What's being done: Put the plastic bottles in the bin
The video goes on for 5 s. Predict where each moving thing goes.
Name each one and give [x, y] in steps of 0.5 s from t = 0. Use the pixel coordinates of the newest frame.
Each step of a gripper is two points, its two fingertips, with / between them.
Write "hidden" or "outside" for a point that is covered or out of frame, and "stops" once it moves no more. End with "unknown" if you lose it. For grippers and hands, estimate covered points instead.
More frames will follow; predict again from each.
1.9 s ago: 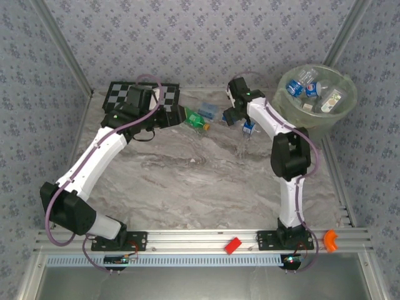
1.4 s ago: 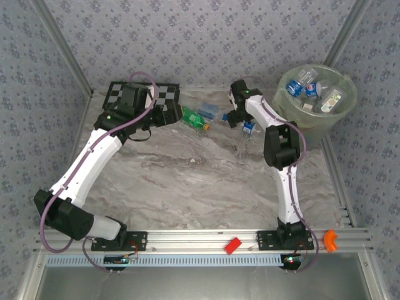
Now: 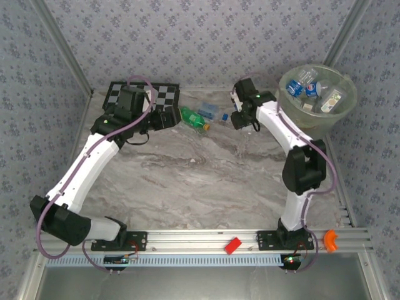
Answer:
small clear bottle with blue label: [244, 121] [279, 98] [306, 91] [312, 95] [308, 99] hidden [308, 100] stops
robot's left gripper: [156, 122]/[177, 116] [176, 118]/[197, 118] [182, 117]/[202, 119] [181, 120]/[202, 122] [180, 120]/[200, 122] [170, 118]/[192, 118] [155, 124]/[177, 120] [142, 127]/[164, 120] [129, 135]/[147, 122] stops
robot's right gripper: [238, 124]/[250, 119] [264, 97]/[278, 95] [308, 81]/[323, 84] [319, 78]/[333, 88] [315, 75]/[336, 91] [284, 74]/[309, 84] [246, 89]/[271, 89] [232, 93]/[256, 90] [206, 114]/[225, 112] [193, 127]/[207, 122] [194, 129]/[207, 123]

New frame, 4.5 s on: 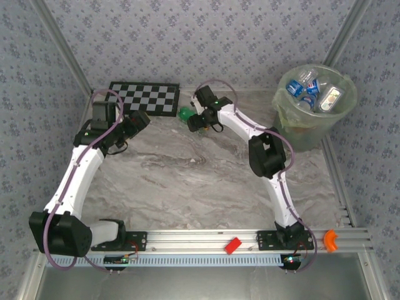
green bottle with yellow cap: [193, 118] [192, 119] [192, 119] [188, 117] [197, 103] [250, 82] [313, 77] [320, 89] [309, 91] stops
robot's left gripper: [128, 135]/[145, 121] [131, 136]/[147, 121] [131, 136]/[147, 122] [131, 136]/[147, 122] [133, 118]/[151, 107] [151, 107]/[171, 100] [157, 107]/[177, 101] [156, 106]/[176, 101] [156, 109]/[176, 104] [156, 114]/[176, 109] [137, 133]/[159, 124]
robot's right gripper: [193, 127]/[206, 122] [194, 129]/[207, 123] [194, 131]/[204, 125] [193, 133]/[198, 130] [195, 118]/[200, 114] [249, 91]/[256, 91] [303, 94]/[309, 99] [307, 97]/[319, 110] [307, 86]/[327, 103] [280, 80]/[302, 92] [224, 94]/[247, 92]

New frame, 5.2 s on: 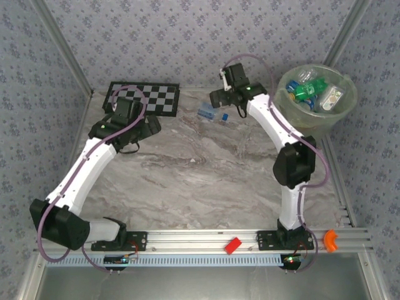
clear bottle with pale blue label: [212, 112] [212, 112] [209, 113] [206, 115] [208, 114] [214, 105] [242, 91] [289, 85] [322, 86] [334, 93] [326, 104]
robot's left gripper: [131, 135]/[153, 126] [128, 136]/[151, 126] [126, 136]/[149, 126] [125, 137]/[148, 127] [126, 137]/[149, 127] [135, 128]/[157, 120] [155, 112]/[176, 108] [166, 109]/[187, 107] [168, 109]/[189, 108] [165, 111]/[186, 110] [164, 111]/[185, 111]
robot's right gripper: [217, 99]/[239, 93] [208, 114]/[225, 106] [201, 115]/[216, 106] [200, 120]/[210, 113] [204, 119]/[213, 113] [207, 107]/[218, 105] [229, 91]/[241, 93] [281, 82]/[291, 91] [316, 84]/[318, 98] [334, 82]/[334, 99] [335, 78]/[338, 105]

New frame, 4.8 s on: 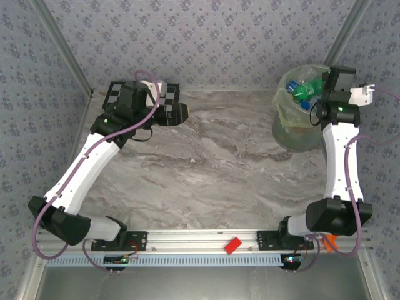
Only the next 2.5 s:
robot's left gripper: [164, 111]/[185, 110] [161, 110]/[183, 109] [127, 127]/[150, 120] [101, 150]/[125, 145] [102, 154]/[124, 149] [111, 147]/[132, 144]
robot's right gripper: [336, 78]/[337, 106] [333, 64]/[343, 91] [268, 97]/[293, 102] [252, 148]/[274, 144] [265, 144]/[287, 144] [265, 142]/[286, 141]

